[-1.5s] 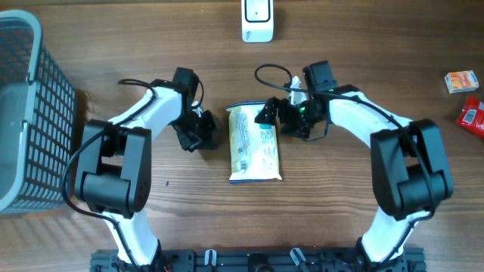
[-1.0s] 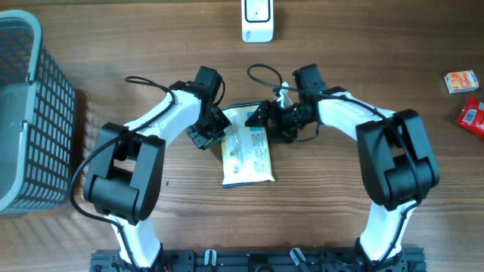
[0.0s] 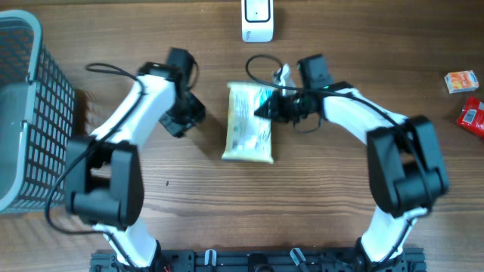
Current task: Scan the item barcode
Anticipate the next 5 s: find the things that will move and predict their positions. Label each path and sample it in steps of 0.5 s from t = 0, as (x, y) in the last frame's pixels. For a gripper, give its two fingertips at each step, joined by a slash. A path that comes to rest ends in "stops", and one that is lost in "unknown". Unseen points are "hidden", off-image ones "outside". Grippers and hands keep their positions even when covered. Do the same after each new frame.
pale yellow snack bag: (250, 122) hidden hidden hidden hidden (337, 11) (476, 70) (469, 89) stops
red snack packet: (474, 118) (474, 118) (474, 118) (474, 118) (474, 118) (474, 118) (478, 142) (474, 145) stops
robot's left gripper: (186, 134)/(199, 124) (172, 134)/(200, 112) stops
robot's right gripper: (256, 111)/(257, 111) (265, 59)/(266, 58) (298, 45)/(299, 45) outside (240, 21)/(241, 21) (281, 10)/(282, 9) (478, 71)/(479, 71) (445, 65)/(473, 68) (357, 60)/(390, 56) (342, 44)/(382, 49) (333, 147)/(369, 154)

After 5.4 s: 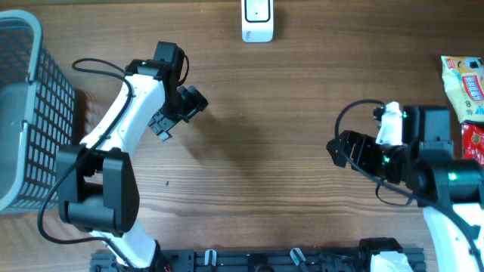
robot's left gripper: (172, 134)/(200, 112) (172, 134)/(200, 112) (172, 134)/(200, 112) (172, 134)/(200, 112) (172, 134)/(200, 112) (172, 134)/(200, 112) (172, 134)/(200, 112) (172, 134)/(200, 112) (172, 134)/(200, 112) (176, 117)/(211, 107) (139, 127)/(180, 130)
robot's right gripper: (329, 145)/(364, 155) (321, 121)/(353, 132) (339, 141)/(374, 142) (339, 140)/(374, 137) (343, 140)/(383, 137) (345, 140)/(387, 136) stops

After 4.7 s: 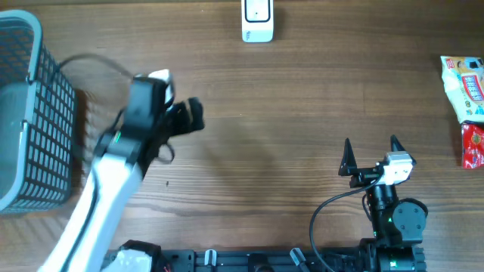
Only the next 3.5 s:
robot's left gripper: (162, 115)/(199, 109) (135, 138)/(175, 140) (125, 138)/(166, 139) (127, 145)/(167, 144) (121, 145)/(163, 144) stops

